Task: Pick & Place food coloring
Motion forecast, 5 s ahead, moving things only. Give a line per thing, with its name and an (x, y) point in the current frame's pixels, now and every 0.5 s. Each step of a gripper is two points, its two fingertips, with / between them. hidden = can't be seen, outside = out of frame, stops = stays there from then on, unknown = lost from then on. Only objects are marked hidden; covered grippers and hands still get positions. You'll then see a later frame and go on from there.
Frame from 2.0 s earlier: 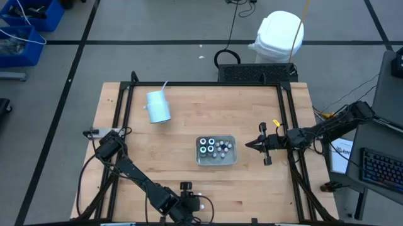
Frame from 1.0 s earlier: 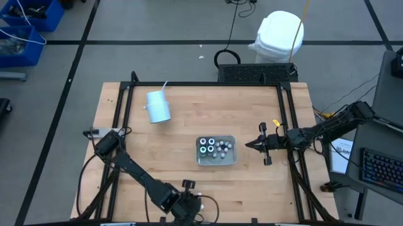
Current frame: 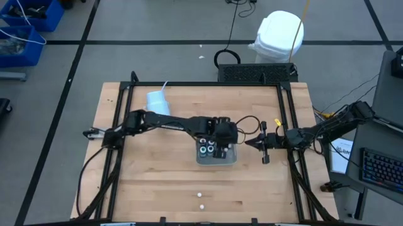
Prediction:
robot's left gripper: (231, 138)/(230, 141) (231, 137)/(231, 140) (231, 139)/(231, 142) (230, 138)/(230, 141) (235, 152)/(234, 155) (234, 148)/(233, 151) (234, 148)/(233, 151) (233, 146)/(232, 150) (237, 139)/(235, 145) (225, 168)/(224, 176) (202, 193)/(199, 199)

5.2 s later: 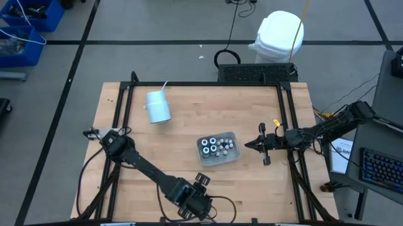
robot's left gripper: (204, 193)/(201, 200) (204, 191)/(201, 197) (205, 192)/(199, 202) (204, 192)/(198, 202) (202, 188)/(197, 198) (204, 190)/(198, 200) (202, 191)/(197, 199) (204, 192)/(200, 198) (204, 192)/(200, 198) (202, 193)/(200, 196) (211, 190)/(210, 194)

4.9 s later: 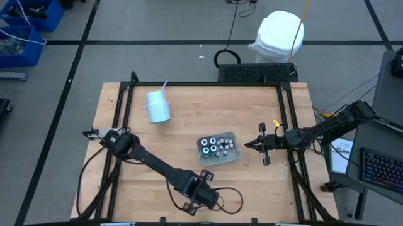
robot's left gripper: (206, 193)/(204, 196) (231, 163)/(229, 168) (231, 137)/(230, 141) (229, 149)/(228, 152) (223, 151)/(222, 155) (224, 151)/(223, 154) (224, 151)/(223, 155) (224, 153)/(222, 157) (227, 148)/(224, 156) (227, 148)/(224, 158) (202, 166)/(202, 167)

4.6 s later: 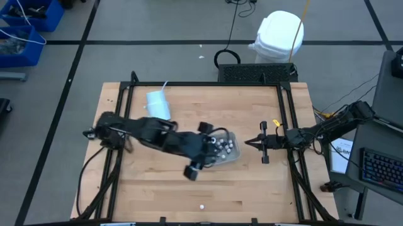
robot's left gripper: (222, 149)/(218, 160) (197, 165)/(197, 165) (165, 162)/(164, 163) (155, 151)/(155, 151) (157, 149)/(157, 149) stops
robot's right gripper: (245, 142)/(245, 142) (245, 149)/(245, 149) (246, 154)/(246, 154) (246, 154)/(246, 154) (246, 154)/(246, 154) (240, 153)/(240, 153) (212, 185)/(212, 185) (192, 215)/(190, 208) (199, 222)/(193, 211) (202, 212)/(197, 202) (202, 212)/(198, 203)

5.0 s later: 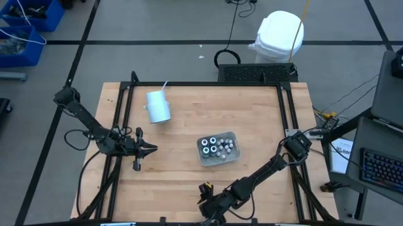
white-capped red food coloring bottle: hidden hidden hidden (208, 191) (224, 166) (232, 158) (245, 151) (239, 145) (234, 140) (232, 147) (233, 151)
robot's right gripper: (202, 212)/(198, 203) (201, 210)/(200, 208) (201, 206)/(200, 204) (204, 196)/(203, 194) (222, 167)/(222, 165) (231, 159)/(230, 156) (244, 151)/(244, 149) (243, 144)/(243, 142) (232, 139)/(233, 137) (232, 148)/(232, 146) (231, 151)/(231, 149)

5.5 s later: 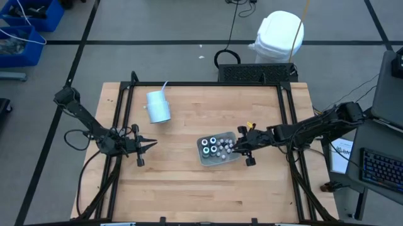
robot's right gripper: (231, 151)/(231, 149) (227, 152)/(227, 150) (227, 150)/(227, 148) (228, 148)/(229, 146) (228, 148)/(228, 146) (228, 153)/(228, 151) (229, 154)/(229, 150) (229, 155)/(229, 151) (230, 159)/(230, 155) (230, 159)/(230, 155) (231, 155)/(230, 151)

